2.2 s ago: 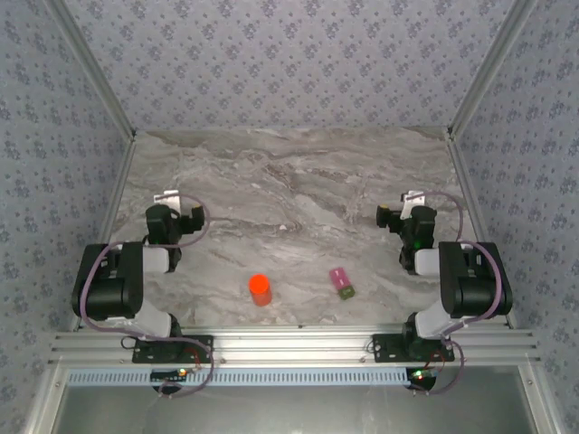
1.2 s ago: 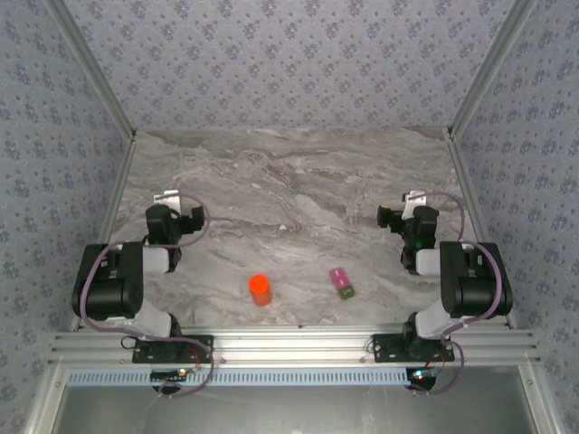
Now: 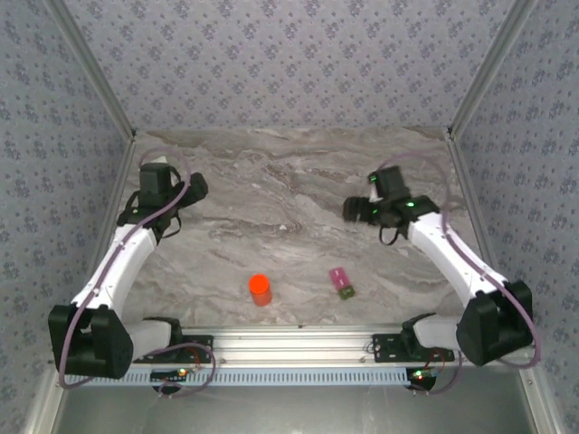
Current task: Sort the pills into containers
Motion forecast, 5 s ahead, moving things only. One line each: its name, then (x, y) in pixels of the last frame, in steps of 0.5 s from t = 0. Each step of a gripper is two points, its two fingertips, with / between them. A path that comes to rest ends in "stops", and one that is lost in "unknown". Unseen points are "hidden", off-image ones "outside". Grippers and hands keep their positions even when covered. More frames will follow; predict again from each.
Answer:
pink and green pill organizer: (342, 283) (342, 283) (342, 283) (335, 275) (324, 263) (302, 237) (300, 233) (292, 232) (286, 231) stops
robot's left gripper: (167, 196)/(197, 182) (185, 203)/(214, 189) (189, 203)/(218, 190) (192, 202)/(220, 189) (195, 202)/(222, 188) (207, 194)/(235, 181) (221, 195)/(248, 183) (216, 194)/(244, 182) (217, 197)/(246, 187) (254, 222)/(278, 232) (266, 233)/(287, 245)
robot's right gripper: (350, 211)/(378, 214) (334, 268)/(363, 260) (334, 287)/(361, 281) (332, 289)/(352, 284) (321, 271)/(335, 269) (293, 239)/(306, 237) (288, 237)/(308, 233) (287, 244)/(309, 241) (276, 237)/(299, 237) (338, 222)/(361, 232) (338, 227)/(360, 236)

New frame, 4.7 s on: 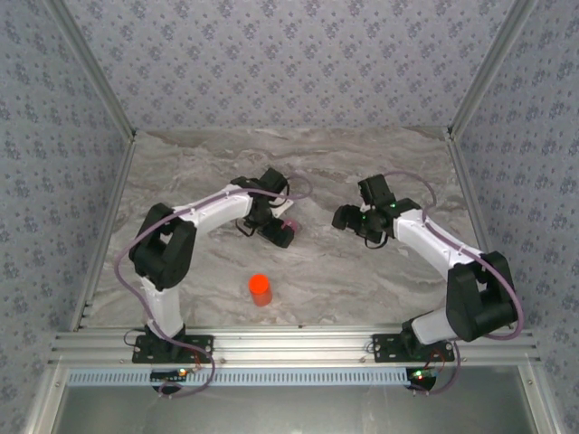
pink and green pill organizer: (285, 231) (285, 231) (285, 231) (285, 231) (285, 231) (285, 228) (287, 218) (289, 205) (294, 202) (299, 202) (298, 202)
robot's left gripper: (262, 230)/(284, 242) (268, 233)/(287, 245) (271, 236)/(287, 245) (272, 236)/(286, 243) (273, 236)/(284, 242) (273, 235)/(283, 241) (277, 222)/(286, 228) (279, 211)/(288, 217) (284, 208)/(293, 214) (293, 211)/(302, 215) (293, 211)/(302, 215)
robot's right gripper: (338, 223)/(361, 233) (337, 225)/(359, 235) (338, 226)/(360, 236) (339, 227)/(360, 237) (339, 228)/(361, 238) (339, 228)/(360, 238) (337, 226)/(357, 236) (360, 236)/(380, 250) (341, 210)/(356, 224) (320, 194)/(323, 198) (309, 191)/(310, 193)

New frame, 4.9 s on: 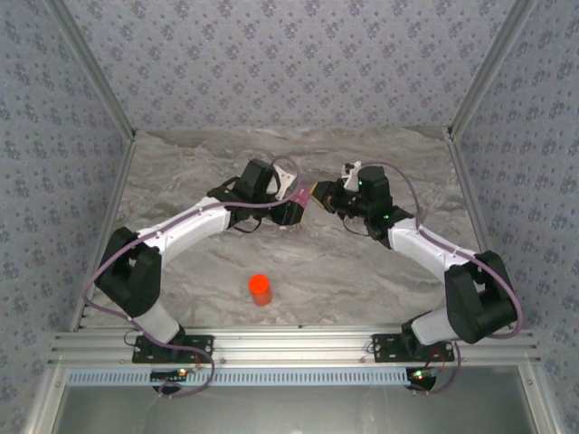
pink and green pill organizer: (299, 202) (298, 202) (298, 203) (299, 203) (299, 203) (299, 203) (299, 203) (297, 201) (294, 208) (292, 223) (291, 226)
robot's left gripper: (293, 211)/(302, 214) (292, 211)/(301, 215) (292, 212)/(301, 216) (293, 213)/(302, 216) (293, 213)/(302, 216) (293, 213)/(303, 216) (294, 212)/(303, 215) (294, 211)/(303, 215) (280, 217)/(291, 218) (281, 237)/(294, 238) (270, 232)/(300, 229)
robot's right gripper: (309, 191)/(310, 192) (306, 190)/(308, 194) (305, 191)/(308, 195) (304, 192)/(307, 197) (309, 197)/(314, 204) (305, 196)/(310, 203) (302, 192)/(307, 199) (316, 186)/(323, 195) (323, 203)/(334, 214) (330, 216)/(343, 226) (331, 222)/(349, 233)

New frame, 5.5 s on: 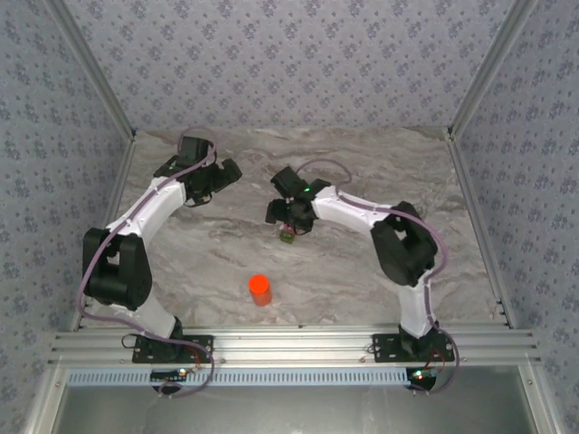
pink and green pill organizer: (289, 228) (290, 229) (292, 230) (290, 230) (287, 230) (281, 229) (276, 228) (276, 228) (277, 226) (282, 223) (278, 229)
robot's right gripper: (274, 219)/(298, 224) (275, 227)/(299, 229) (275, 228)/(299, 229) (266, 225)/(290, 224) (273, 226)/(296, 227) (256, 220)/(278, 221) (272, 217)/(295, 216) (272, 226)/(291, 217) (276, 234)/(286, 227) (300, 221)/(306, 217) (298, 232)/(310, 220)

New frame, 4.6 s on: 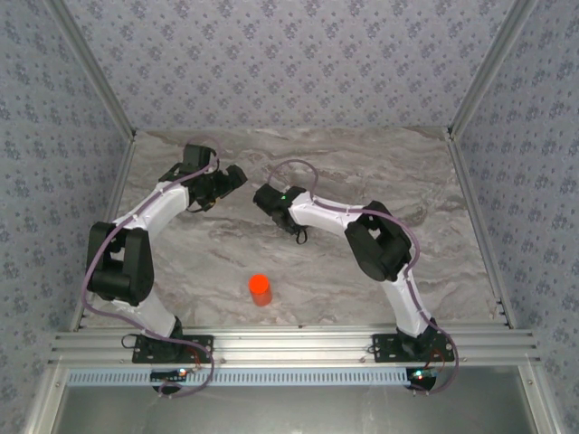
pink and green pill organizer: (283, 222) (277, 231) (305, 220) (309, 217) (293, 222) (299, 223) (299, 222) (283, 215) (290, 220) stops
robot's right gripper: (305, 219)/(311, 215) (295, 235)/(306, 224) (298, 217)/(317, 209) (299, 215)/(321, 210) (275, 230)/(295, 223) (294, 222)/(316, 229) (288, 217)/(303, 226) (265, 186)/(279, 195) (275, 201)/(296, 209) (279, 209)/(303, 218) (280, 216)/(302, 222)

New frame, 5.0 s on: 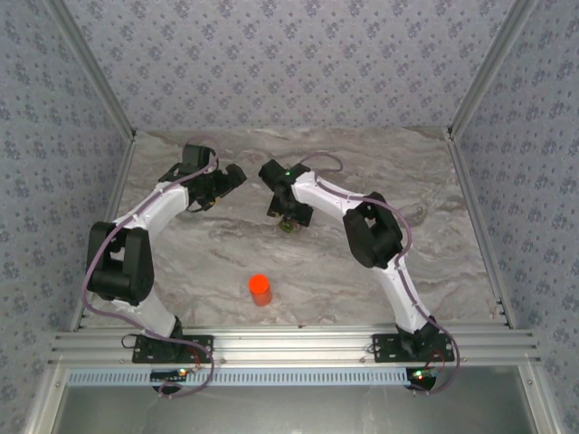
pink and green pill organizer: (290, 220) (298, 224) (305, 228) (305, 229) (307, 228) (307, 227) (308, 228) (308, 223) stops
robot's left gripper: (218, 198)/(241, 180) (218, 198)/(241, 180) (219, 199)/(242, 181) (222, 200)/(244, 181) (234, 203)/(252, 179) (249, 208)/(265, 183) (275, 204)/(285, 185) (289, 214)/(299, 195) (295, 215)/(305, 196) (296, 222)/(306, 203) (297, 220)/(306, 201)
robot's right gripper: (280, 216)/(302, 222) (286, 226)/(301, 225) (300, 238)/(316, 233) (299, 239)/(316, 233) (301, 239)/(316, 233) (304, 238)/(314, 234) (305, 243)/(315, 239) (303, 236)/(313, 231) stops

